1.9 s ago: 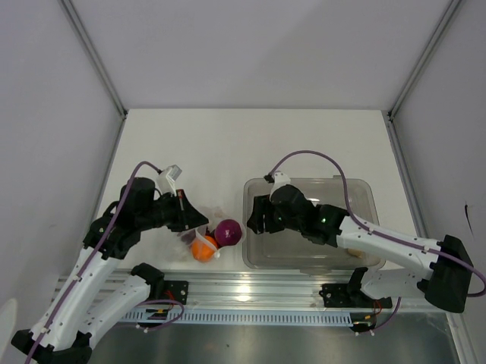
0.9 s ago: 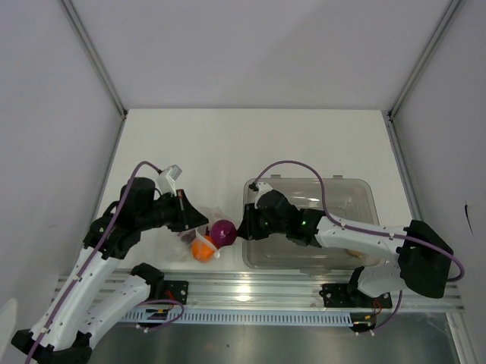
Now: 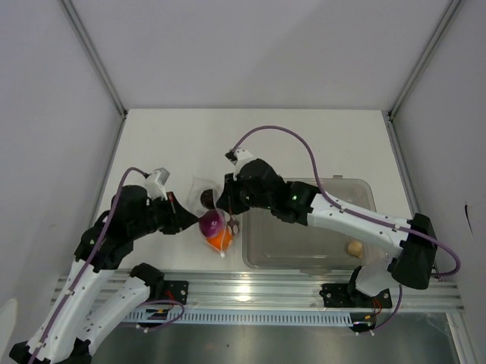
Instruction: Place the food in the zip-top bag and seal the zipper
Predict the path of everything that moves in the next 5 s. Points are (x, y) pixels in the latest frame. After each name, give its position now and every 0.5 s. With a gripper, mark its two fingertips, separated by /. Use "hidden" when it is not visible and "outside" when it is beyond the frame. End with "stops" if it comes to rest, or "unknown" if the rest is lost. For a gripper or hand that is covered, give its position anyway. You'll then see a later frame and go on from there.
clear zip-top bag: (213, 215) (209, 219) (207, 222) (212, 223) (218, 224) stops
purple onion: (211, 223) (206, 217) (202, 212) (206, 211) (210, 211) stops
orange: (219, 238) (213, 245) (209, 250) (211, 248) (214, 249) stops
dark red grapes: (229, 225) (219, 228) (211, 230) (213, 230) (216, 231) stops
beige garlic bulb: (355, 248) (355, 248) (355, 248) (355, 248) (355, 248) (355, 248) (355, 248) (355, 248) (352, 244) (347, 232) hidden
robot's left gripper: (197, 218)/(197, 218) (191, 215)/(191, 215) (196, 218)/(196, 218) (199, 215)/(199, 215) (206, 214)/(206, 214) (209, 216)/(209, 216) (210, 217)/(210, 217) (210, 217)/(210, 217) (211, 217)/(211, 217) (212, 218)/(212, 218) (209, 222)/(209, 222)
robot's right gripper: (217, 204)/(217, 204) (219, 206)/(219, 206) (218, 211)/(230, 206) (251, 192)/(278, 189) (332, 205)/(358, 220) (345, 227)/(366, 246) (343, 231)/(363, 249) (347, 233)/(363, 251) (352, 237)/(359, 246) (346, 227)/(354, 234) (306, 203)/(315, 207)

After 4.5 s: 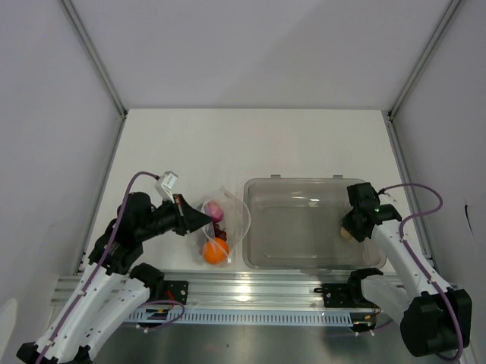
clear zip-top bag: (219, 225) (218, 227) (216, 228) (216, 229) (216, 229) (216, 228) (215, 227) (210, 227) (200, 225) (194, 226) (193, 228)
purple onion: (213, 212) (213, 213) (213, 213) (213, 213) (213, 214) (212, 213) (210, 213) (203, 213) (195, 215) stops
orange: (215, 251) (214, 252) (214, 253) (214, 253) (213, 253) (212, 253) (212, 252) (210, 249) (204, 249) (200, 254) (200, 257)
dark red grapes: (218, 232) (218, 233) (218, 234) (218, 234) (218, 235) hidden hidden hidden (203, 231) (197, 232) (194, 232)
beige garlic bulb: (347, 232) hidden hidden hidden (222, 225) hidden hidden hidden (191, 236) (188, 235) (185, 234)
robot's left gripper: (212, 218)/(212, 218) (209, 222)/(209, 222) (205, 223)/(205, 223) (204, 223)/(204, 223) (204, 223)/(204, 223) (204, 220)/(204, 220) (205, 220)/(205, 220) (203, 219)/(203, 219) (175, 218)/(182, 216) (146, 211)/(170, 201) (161, 196)/(184, 191)
robot's right gripper: (346, 227)/(354, 234) (306, 203)/(315, 207) (234, 211)/(244, 211) (213, 219)/(229, 217) (207, 225)/(233, 216) (211, 252)/(233, 237) (212, 263)/(230, 250) (221, 251)/(221, 251) (211, 235)/(211, 235) (210, 246)/(210, 246) (208, 247)/(208, 247)

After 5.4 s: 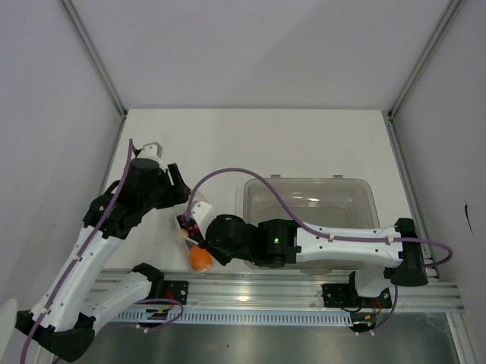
clear zip-top bag: (193, 228) (193, 225) (192, 222) (200, 219) (208, 216) (217, 215) (221, 214) stops
purple onion: (194, 218) (188, 220) (182, 221) (191, 216) (200, 213) (207, 217) stops
orange: (200, 257) (206, 249) (212, 241) (217, 239) (222, 236) (228, 234) stops
dark red grapes: (194, 232) (196, 234) (198, 237) (203, 235) (210, 234) (218, 236) (222, 237) stops
beige garlic bulb: (185, 234) (183, 235) (181, 237) (188, 235) (195, 234) (203, 235) stops
dark round fruit: (184, 221) (179, 224) (173, 227) (180, 225) (187, 225) (193, 228) stops
robot's left gripper: (170, 194)/(189, 190) (172, 190)/(179, 189) (157, 193)/(157, 193) (135, 207)/(161, 201) (163, 198)/(187, 205) (179, 189)/(196, 209) (195, 186)/(207, 207) (192, 184)/(204, 208) (206, 186)/(212, 210) (228, 175)/(234, 202) (247, 178)/(250, 206)
robot's right gripper: (208, 247)/(208, 247) (211, 243)/(211, 243) (224, 220)/(224, 219) (220, 217)/(220, 217) (222, 215)/(222, 215) (224, 201)/(224, 201) (227, 196)/(233, 183) (251, 215)/(267, 196) (250, 223)/(260, 207) (254, 217)/(258, 210) (253, 221)/(262, 208)

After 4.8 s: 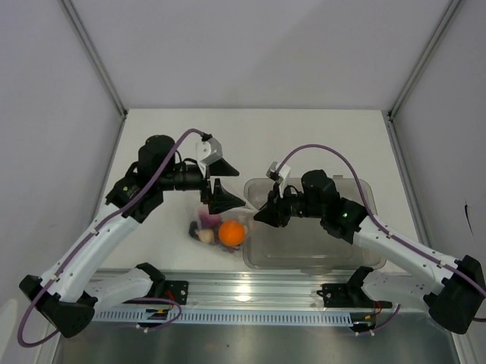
clear zip-top bag: (221, 215) (222, 216) (222, 216) (222, 217) (210, 222) (199, 234) (198, 234) (199, 235) (199, 235) (202, 236) (204, 236)
purple onion: (210, 218) (210, 218) (210, 218) (208, 218) (199, 225) (190, 237) (189, 238) (190, 238) (190, 238) (195, 239) (197, 239)
orange: (232, 233) (232, 232) (232, 232) (232, 231) (227, 231) (219, 240) (220, 243) (220, 245) (220, 246) (224, 245) (226, 244)
dark red grapes: (222, 237) (222, 237) (222, 237) (222, 237) (215, 236) (207, 243) (207, 245) (207, 246) (208, 247) (211, 247) (213, 247)
beige garlic bulb: (206, 235) (206, 235) (206, 235) (205, 236) (202, 240) (196, 251) (195, 254) (196, 255) (196, 255) (200, 255) (202, 256)
dark round fruit: (197, 230) (197, 230) (197, 230) (196, 230) (191, 238) (184, 250) (183, 253) (184, 253) (184, 253) (188, 254) (190, 255)
robot's left gripper: (239, 175)/(245, 202) (254, 186)/(255, 215) (255, 193)/(255, 216) (247, 202)/(249, 211) (234, 209)/(234, 209) (219, 223)/(219, 223) (220, 222)/(220, 222) (212, 209)/(224, 226) (214, 197)/(226, 217) (227, 212)/(232, 226) (223, 220)/(224, 222)
robot's right gripper: (254, 217)/(256, 214) (264, 221)/(276, 205) (280, 229)/(292, 215) (272, 231)/(284, 217) (260, 233)/(269, 220) (240, 228)/(246, 214) (228, 226)/(231, 214) (222, 220)/(222, 220) (222, 223)/(222, 222) (228, 219)/(228, 218) (229, 220)/(229, 219)

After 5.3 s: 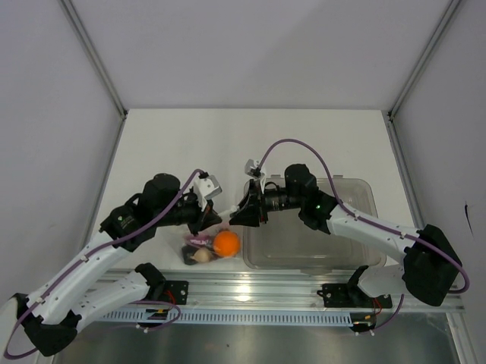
clear zip-top bag: (204, 236) (193, 238) (190, 239) (191, 241) (191, 241) stops
purple onion: (197, 239) (191, 244) (188, 246) (189, 247) stops
orange: (226, 243) (221, 237) (219, 236) (220, 239) (220, 240) (221, 244) stops
beige garlic bulb: (202, 256) (203, 257) (202, 259) (202, 261) (202, 262) stops
dark round fruit: (190, 255) (189, 258) (187, 260) (188, 262) (188, 262) (188, 265) stops
robot's left gripper: (221, 219)/(221, 219) (212, 215)/(212, 215) (212, 217)/(212, 217) (213, 219)/(213, 219) (213, 219)/(213, 219) (210, 205)/(219, 220) (226, 205)/(229, 210) (225, 207)/(228, 213) (220, 205)/(226, 216) (221, 207)/(226, 214) (223, 210)/(223, 210)
robot's right gripper: (229, 221)/(230, 216) (231, 223)/(232, 213) (230, 220)/(233, 205) (224, 214)/(225, 199) (218, 214)/(218, 214) (218, 219)/(218, 219) stops

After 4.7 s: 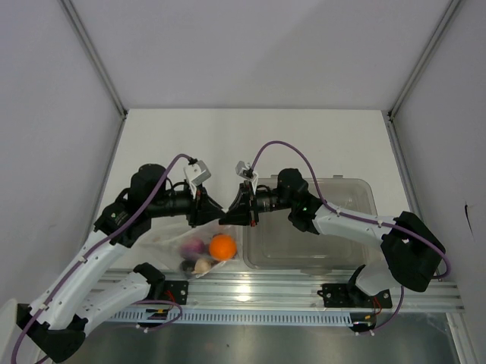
clear zip-top bag: (192, 245) (194, 244) (194, 241) (189, 244) (189, 247) (191, 248) (191, 248) (190, 247) (200, 228) (211, 212) (207, 213)
purple onion: (192, 249) (192, 248) (193, 247) (184, 250) (185, 252) (188, 253) (188, 253) (186, 253) (192, 238) (201, 225) (200, 228)
orange: (222, 247) (222, 245) (224, 236) (216, 234) (217, 236) (219, 239) (220, 240) (217, 235) (221, 216) (226, 199) (223, 202)
dark red grapes: (208, 252) (209, 251) (210, 246) (202, 245) (202, 247) (206, 249) (206, 249) (204, 247) (210, 228) (218, 212) (216, 215)
beige garlic bulb: (202, 266) (202, 264) (207, 260) (202, 260) (203, 263) (205, 265) (206, 265) (204, 262) (210, 245) (218, 231) (216, 234)
dark round fruit: (188, 266) (190, 267) (193, 268) (188, 267) (188, 269) (190, 271) (191, 271) (190, 269) (195, 257) (207, 246) (205, 249)
robot's left gripper: (223, 210)/(225, 213) (221, 210)/(221, 210) (209, 212)/(209, 212) (201, 215)/(201, 215) (203, 218)/(203, 218) (205, 219)/(205, 219) (206, 219)/(206, 219) (202, 217)/(202, 217) (193, 212)/(193, 212) (185, 217)/(185, 217) (176, 220)/(176, 220)
robot's right gripper: (218, 222)/(218, 222) (219, 215)/(219, 215) (224, 206)/(224, 206) (215, 211)/(222, 199) (219, 214)/(223, 192) (215, 220)/(215, 208) (213, 217)/(213, 216) (210, 212)/(210, 212) (214, 187)/(214, 187) (224, 167)/(224, 167) (223, 169)/(223, 169)

